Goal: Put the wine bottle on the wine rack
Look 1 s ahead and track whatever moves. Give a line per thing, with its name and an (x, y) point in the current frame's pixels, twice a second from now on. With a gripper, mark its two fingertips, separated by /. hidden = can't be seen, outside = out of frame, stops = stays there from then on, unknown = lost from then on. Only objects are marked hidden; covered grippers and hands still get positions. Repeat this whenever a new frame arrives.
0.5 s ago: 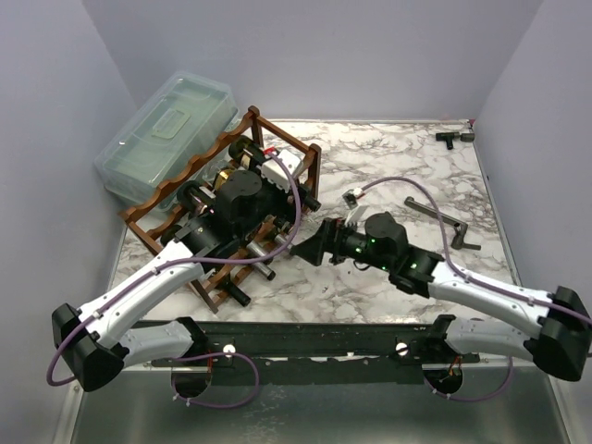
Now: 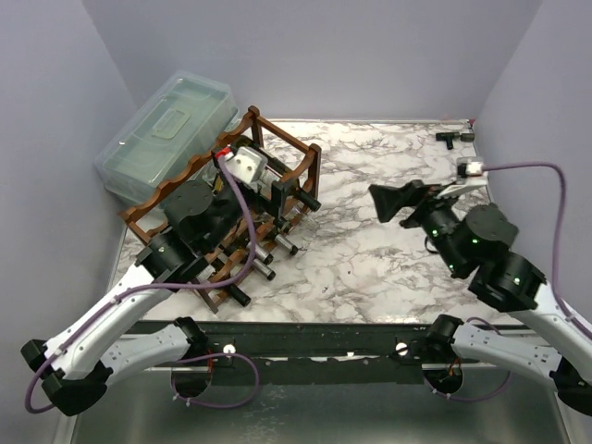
robot's left gripper: (256, 155)/(292, 177) (177, 140)/(226, 156) (165, 144)/(215, 159)
robot's right gripper: (373, 184)/(406, 183) (417, 166)/(454, 169) (423, 164)/(460, 168)

